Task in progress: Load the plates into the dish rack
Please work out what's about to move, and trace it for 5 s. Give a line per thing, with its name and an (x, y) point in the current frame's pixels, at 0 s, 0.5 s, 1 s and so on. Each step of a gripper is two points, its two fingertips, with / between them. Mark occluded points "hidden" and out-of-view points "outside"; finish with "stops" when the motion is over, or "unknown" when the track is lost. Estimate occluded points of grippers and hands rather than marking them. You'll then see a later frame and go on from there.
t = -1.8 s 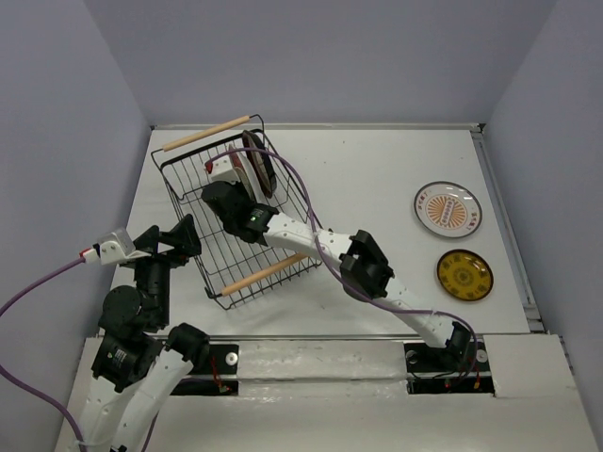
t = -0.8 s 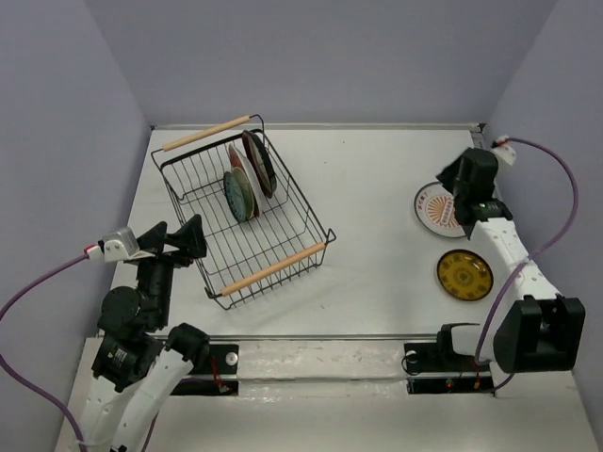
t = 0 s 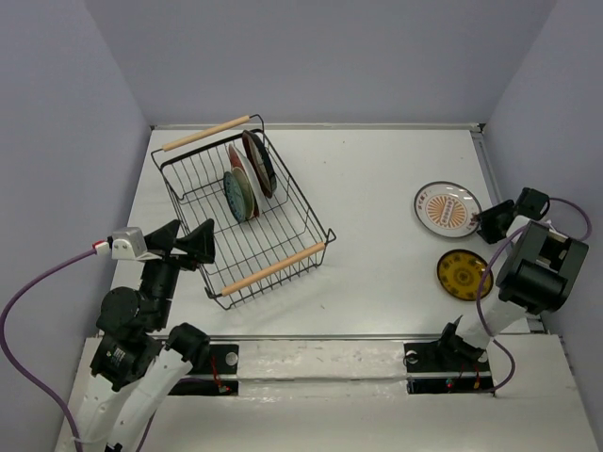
white plate with orange sunburst: (448, 209) (419, 177) (382, 145) (305, 182) (286, 207) (265, 194) (221, 175) (211, 181) (216, 186) (220, 190) (221, 191)
robot's left gripper: (178, 219)/(210, 218) (186, 216)/(219, 215) (218, 210)/(248, 214) (257, 204)/(279, 207) (269, 208)/(271, 209) (216, 198)/(247, 201) (160, 225)/(194, 215) stops
robot's right gripper: (474, 219)/(478, 229) (467, 212)/(467, 212) (417, 154)/(417, 154) (336, 180)/(336, 180) (308, 202)/(310, 200) (288, 204)/(289, 204) (235, 173)/(236, 173) (233, 182)/(234, 182) (233, 185)/(234, 185) (231, 190)/(232, 190) (221, 193)/(236, 188)

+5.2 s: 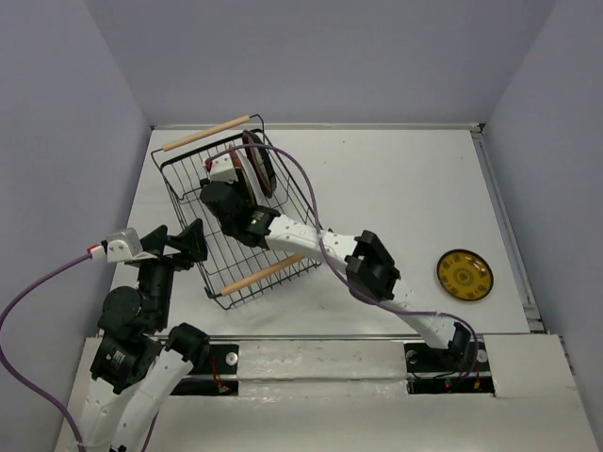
yellow patterned plate: (464, 275) (464, 275) (464, 275) (462, 272) (457, 265) (445, 239) (369, 160) (278, 195) (268, 197) (265, 210) (259, 214)
robot's left gripper: (164, 224)/(198, 218) (167, 224)/(201, 219) (166, 228)/(198, 226) (165, 230)/(197, 229) (166, 229)/(198, 229) (173, 226)/(205, 226) (224, 216)/(254, 222) (244, 208)/(264, 213) (234, 210)/(246, 211) (242, 211)/(243, 211) (242, 213)/(249, 216)
robot's right gripper: (221, 187)/(237, 182) (281, 180)/(296, 178) (484, 237)/(493, 254) (487, 271)/(492, 295) (475, 264)/(479, 282) (460, 255)/(460, 255) (400, 168)/(400, 168) (304, 192)/(304, 192) (297, 191)/(297, 191) (290, 202)/(290, 202) (273, 219)/(273, 219)

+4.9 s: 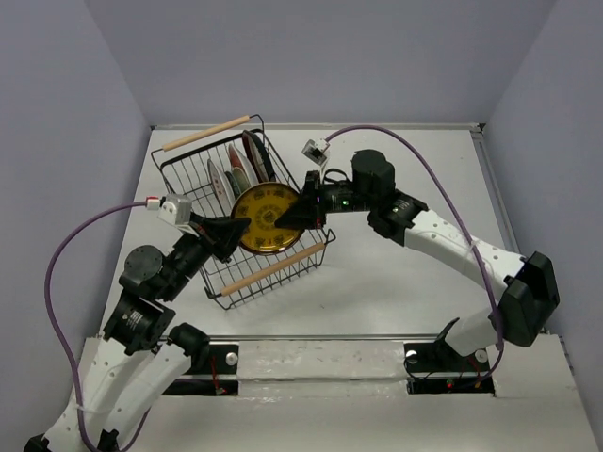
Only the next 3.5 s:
yellow patterned plate: (269, 218) (222, 196) (205, 196) (204, 196) (209, 204) stops
robot's left gripper: (247, 216)/(249, 217) (156, 213)/(192, 206) (152, 225)/(185, 215) (153, 223)/(186, 214) (153, 223)/(186, 215) (144, 227)/(177, 216) (156, 223)/(190, 213) (185, 214)/(220, 210)
robot's right gripper: (274, 220)/(274, 220) (228, 200)/(228, 200) (218, 198)/(218, 198) (217, 198)/(217, 198) (211, 206)/(221, 203) (193, 198)/(222, 189) (262, 196)/(295, 188) (368, 231)/(397, 233)

